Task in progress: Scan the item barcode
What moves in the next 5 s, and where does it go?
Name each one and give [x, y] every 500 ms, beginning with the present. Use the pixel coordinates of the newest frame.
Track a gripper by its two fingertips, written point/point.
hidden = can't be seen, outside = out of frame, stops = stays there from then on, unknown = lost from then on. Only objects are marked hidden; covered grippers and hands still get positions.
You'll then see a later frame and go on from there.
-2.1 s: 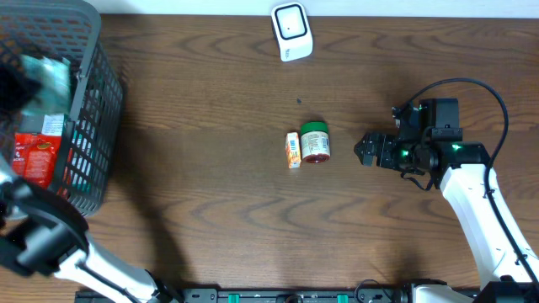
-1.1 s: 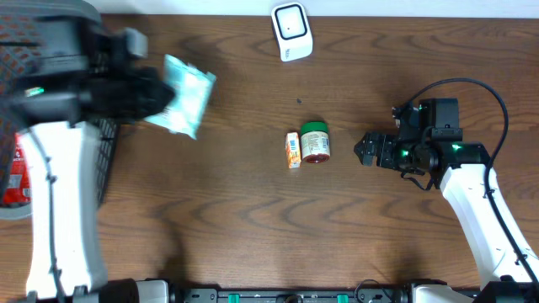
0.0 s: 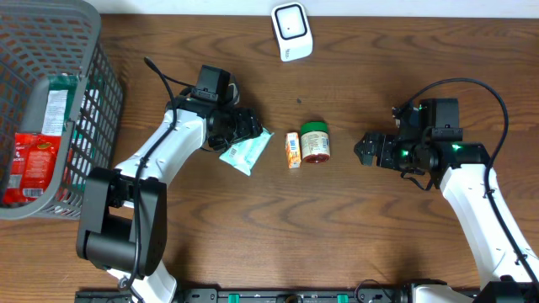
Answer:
robot's left gripper: [235, 137]/[260, 130] [229, 134]/[233, 133] [223, 149]/[225, 148] [233, 148]/[236, 148] [240, 146]/[243, 146] [243, 154]/[245, 153] [245, 140]/[247, 140] [258, 160]/[260, 160] [259, 148]/[261, 148] [229, 120]/[232, 120] [240, 140]/[243, 140]

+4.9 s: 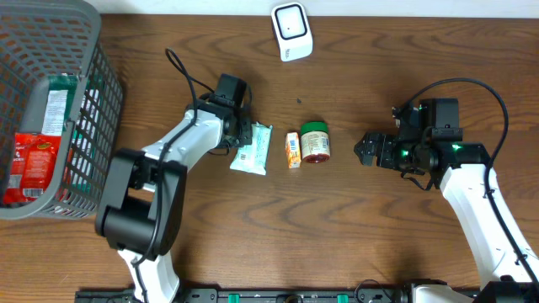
light teal wipes packet: [252, 148] [267, 154] [271, 154] stops
thin red stick sachet: [69, 165] [69, 165] [69, 165] [69, 165] [69, 165] [69, 165] [69, 165] [69, 165] [69, 165] [68, 164] [57, 156]
robot's left gripper: [236, 138]/[239, 138] [252, 146]/[255, 146] [247, 158]/[252, 157] [249, 162]/[254, 161] [209, 102]/[237, 101] [21, 89]/[58, 63] [23, 162]/[50, 133] [47, 181]/[70, 160] [55, 184]/[75, 166] [62, 184]/[77, 171] [61, 169]/[62, 168]

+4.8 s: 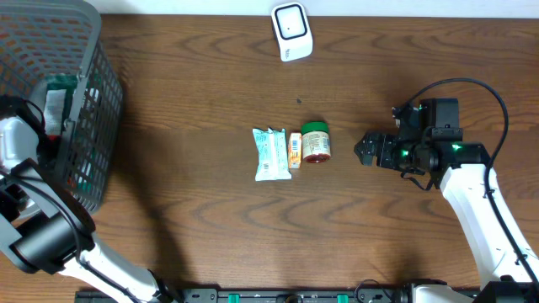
thin red stick sachet: [67, 162] [44, 146] [27, 96] [139, 104] [222, 112] [230, 127] [230, 142] [237, 145] [240, 145] [241, 145] [239, 149]
robot's left gripper: [68, 178]/[70, 176] [35, 143]/[37, 142] [39, 107]/[41, 106] [154, 106]/[156, 106] [226, 113]/[227, 113] [225, 122]/[227, 122] [228, 143]/[229, 143] [221, 149]/[244, 142] [233, 123]/[234, 123] [237, 140]/[238, 140] [233, 163]/[235, 163]

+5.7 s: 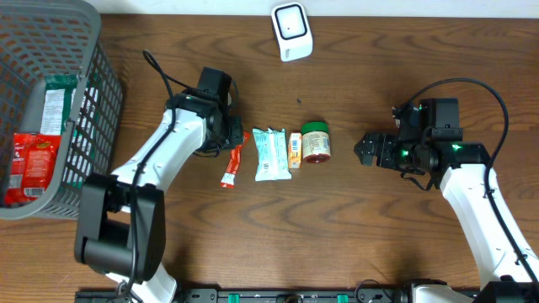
robot's left gripper: [229, 142]/[231, 142] [239, 151]/[242, 151] [230, 143]/[238, 142] [214, 169]/[222, 168] [225, 174]/[233, 173] [226, 166]/[235, 165] [226, 154]/[235, 153] [225, 152]/[233, 151] [227, 150]/[235, 149] [213, 129]/[224, 128] [36, 65]/[74, 48]

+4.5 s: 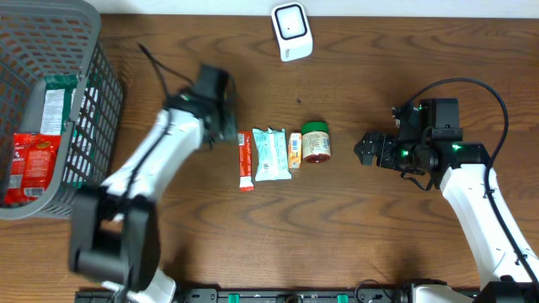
red snack pouch: [33, 167] [33, 167] [33, 167] [33, 167] [33, 167] [31, 166] [18, 151] [4, 112] [37, 66] [174, 123] [209, 143]
robot's left gripper: [213, 129]/[224, 128] [36, 65]/[74, 48] [1, 143]/[35, 126] [27, 161]/[66, 149] [28, 176]/[56, 166] [30, 176]/[50, 167] [31, 165]/[32, 164] outside [48, 79]/[50, 79] [183, 122]/[185, 122] [209, 140]/[211, 140]

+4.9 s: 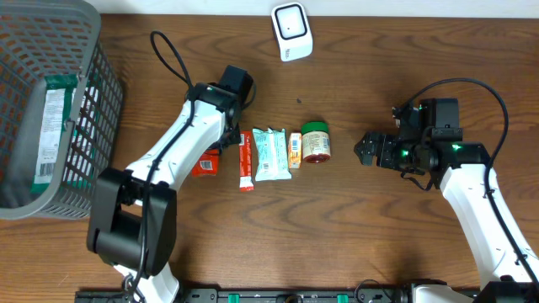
red snack pouch: [207, 142] [217, 150] [219, 151] [221, 151] stops
robot's left gripper: [208, 141]/[210, 140] [200, 141]/[224, 138] [216, 126]/[219, 126] [219, 145]/[222, 145] [222, 130]/[225, 130] [228, 136]/[231, 135] [224, 129]/[231, 128] [217, 157]/[224, 156] [213, 164]/[226, 163] [92, 57]/[135, 45] outside

